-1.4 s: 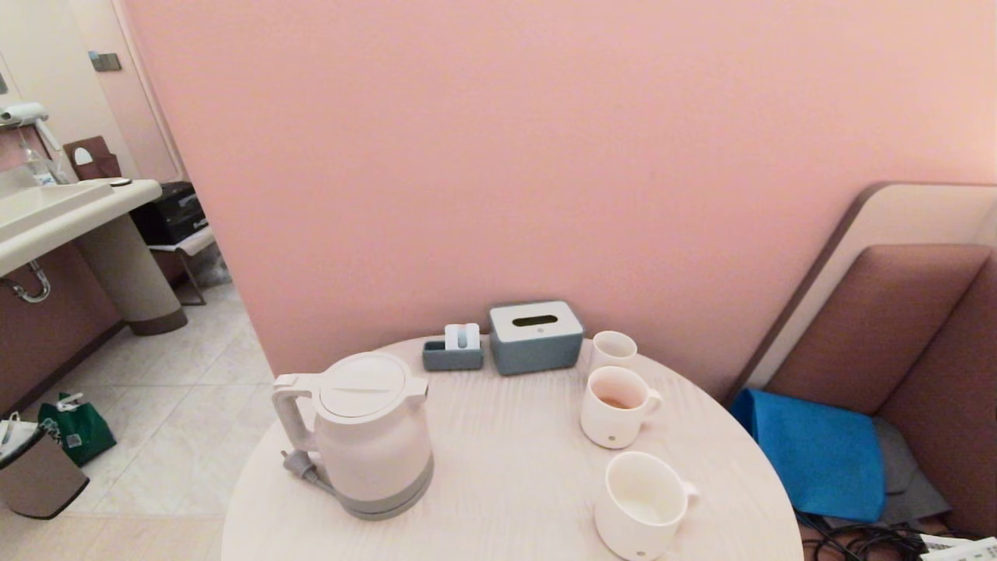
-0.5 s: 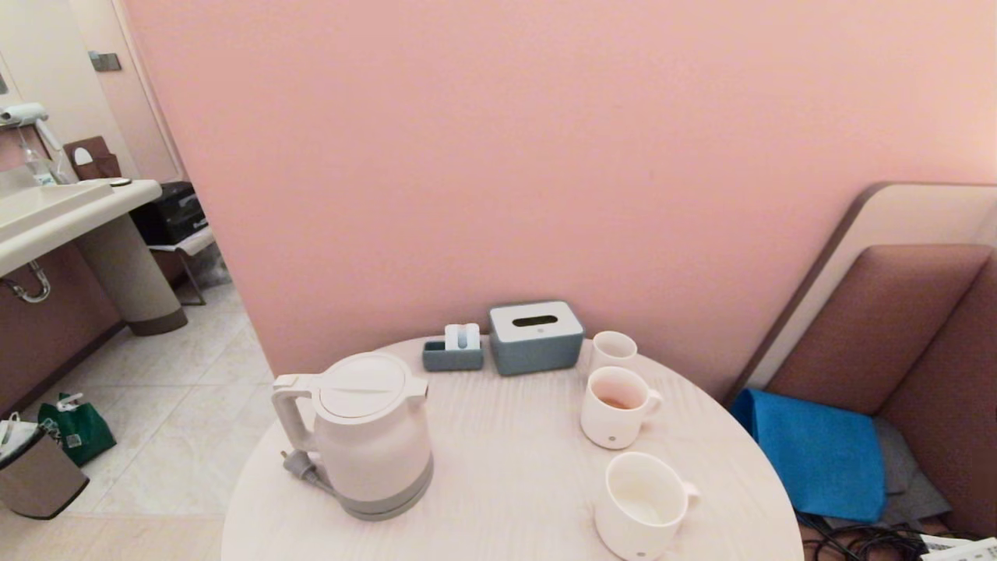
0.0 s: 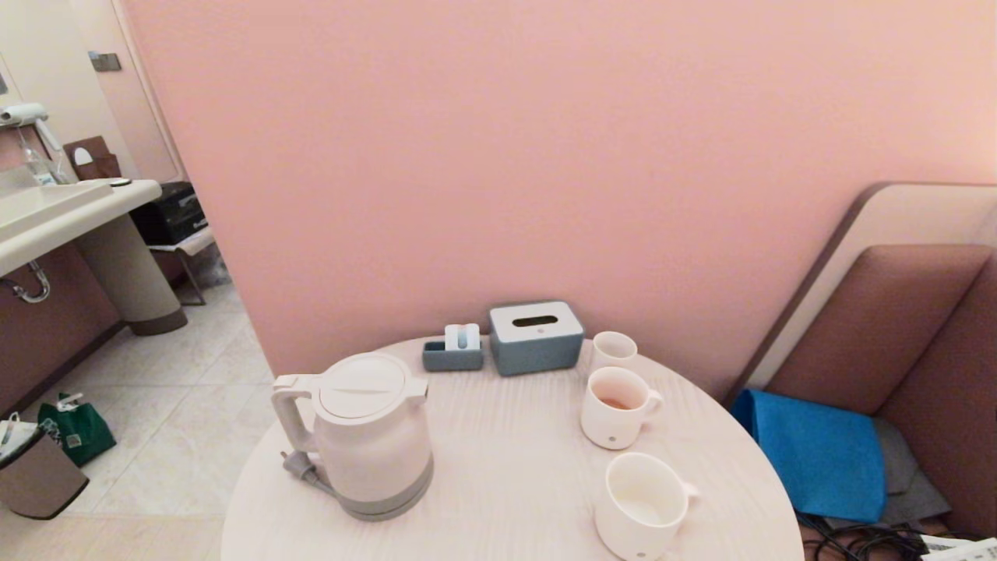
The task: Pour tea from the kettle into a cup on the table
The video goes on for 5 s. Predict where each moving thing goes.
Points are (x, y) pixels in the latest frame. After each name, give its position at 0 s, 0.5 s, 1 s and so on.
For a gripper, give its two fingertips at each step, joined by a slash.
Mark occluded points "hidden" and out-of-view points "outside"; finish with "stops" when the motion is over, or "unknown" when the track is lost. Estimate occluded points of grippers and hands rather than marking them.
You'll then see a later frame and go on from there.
robot's left gripper: outside outside outside (138, 388)/(142, 388) (229, 379)/(231, 378) (239, 440)/(242, 440) (257, 441)/(260, 441) (268, 447)/(276, 447) (251, 440)/(297, 439) (246, 418)/(306, 415) (250, 408)/(314, 406)

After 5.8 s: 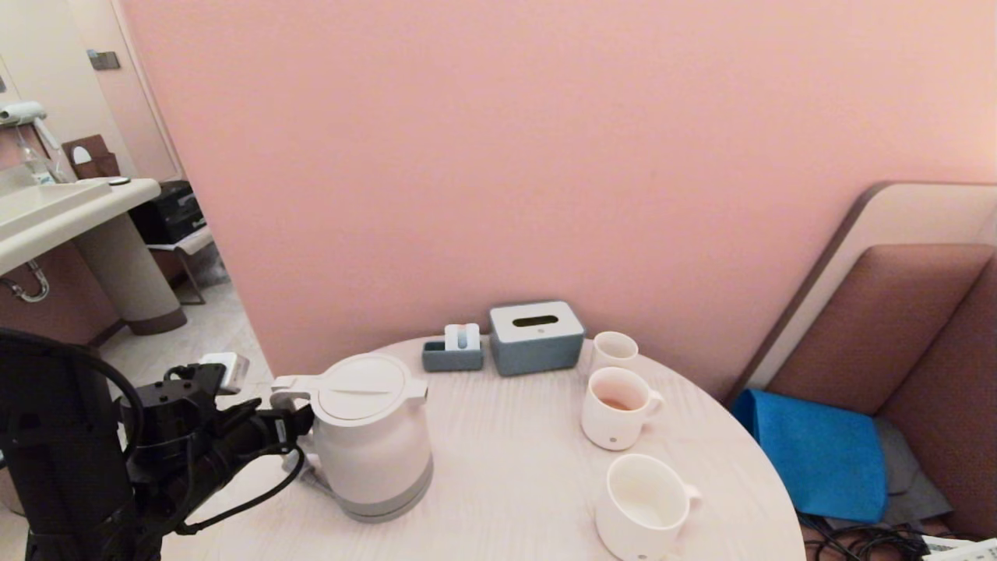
white electric kettle: (368, 435) (368, 435) (367, 434) (364, 431) (358, 424) (368, 417) (371, 404) (390, 397) (416, 391) (472, 396) (499, 421)
robot's left gripper: (261, 395)/(324, 394) (259, 387)/(323, 386) (257, 375)/(321, 371) (273, 376)/(307, 374) (283, 374)/(295, 374) (295, 358)/(307, 357) (300, 345)/(313, 345) (294, 323)/(307, 323) (337, 313)/(351, 313) (390, 306)/(404, 308) (448, 334)/(463, 337)

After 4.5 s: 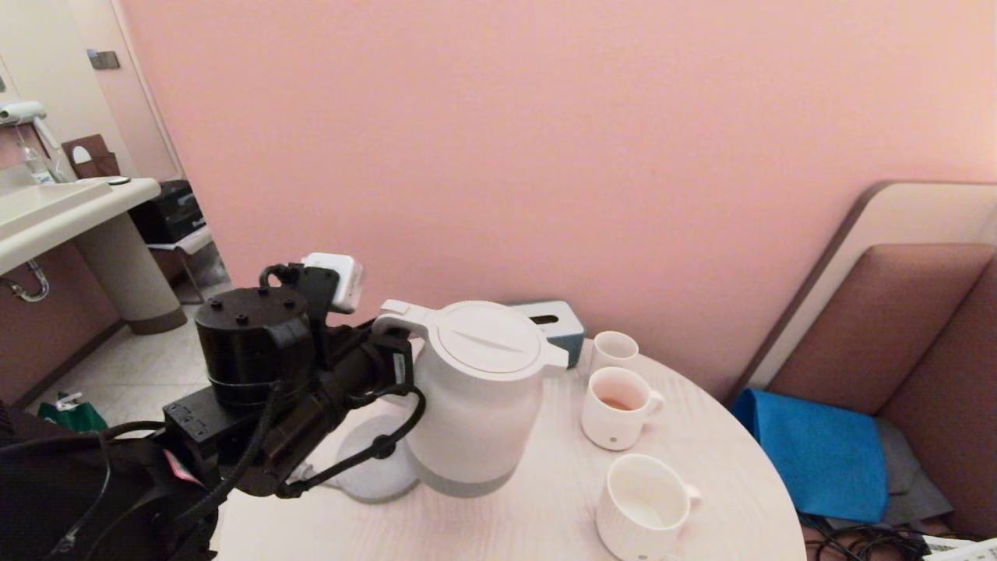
white electric kettle: (475, 396) (501, 423) (526, 449) (539, 443) (541, 434) (541, 425) (547, 421) (553, 422) stops
robot's left gripper: (394, 307)/(409, 309) (451, 335)/(466, 338) (467, 356)/(481, 361) (481, 340)/(495, 346) (488, 337)/(501, 344) (496, 317)/(509, 325) (503, 312)/(516, 321) (517, 313)/(529, 322) stops

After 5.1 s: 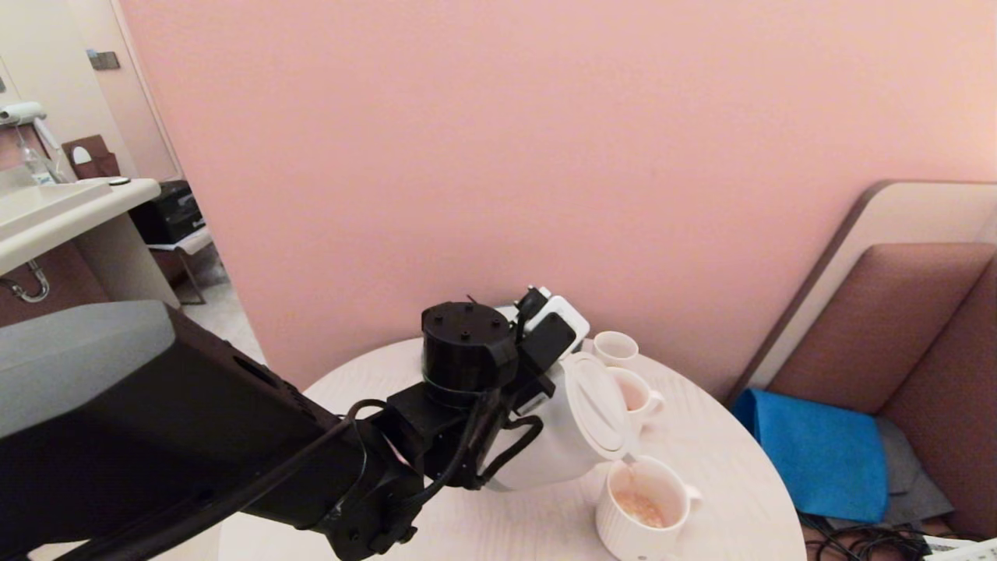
white electric kettle: (556, 418) (556, 416) (556, 416) (556, 417) (558, 422) (546, 438) (521, 422) (459, 403) (382, 391) (366, 390) (370, 403)
robot's left gripper: (524, 309)/(535, 320) (528, 307)/(539, 318) (528, 308)/(539, 319) (528, 308)/(539, 319) (527, 307)/(539, 318) (499, 336)/(511, 344) (471, 328)/(485, 332) (380, 316)/(395, 317) (298, 317)/(312, 317) (287, 320)/(300, 319) (296, 346)/(309, 344)

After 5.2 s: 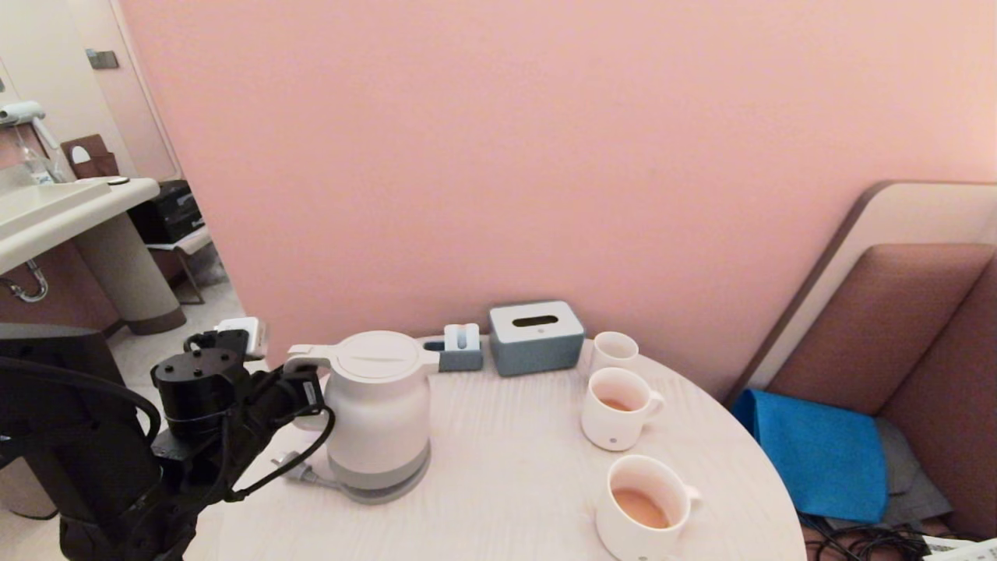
robot's left gripper: (297, 353)/(310, 351) (303, 377)/(316, 376) (301, 395)/(314, 394) (299, 389)/(312, 389) (295, 387)/(314, 386) (275, 398)/(327, 395) (254, 413)/(321, 409) (202, 395)/(288, 397) (85, 412)/(204, 419) outside outside

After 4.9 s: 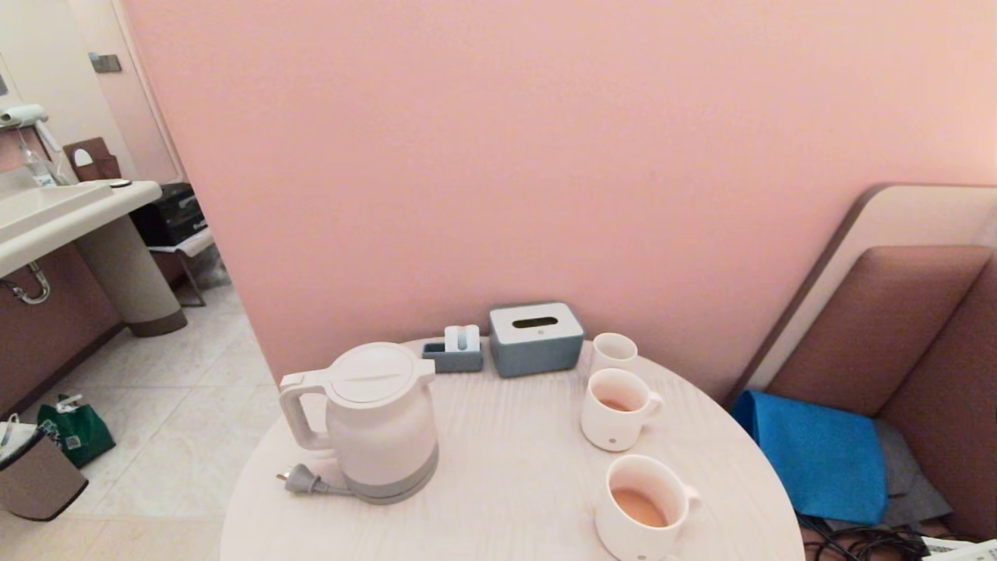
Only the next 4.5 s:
robot's left gripper: outside/(44, 559) outside outside outside stops
robot's right gripper: outside outside outside outside outside (841, 465)/(843, 465) (777, 496)/(779, 495) (740, 513)/(741, 513) (723, 514)/(724, 513) (717, 518)/(718, 517)

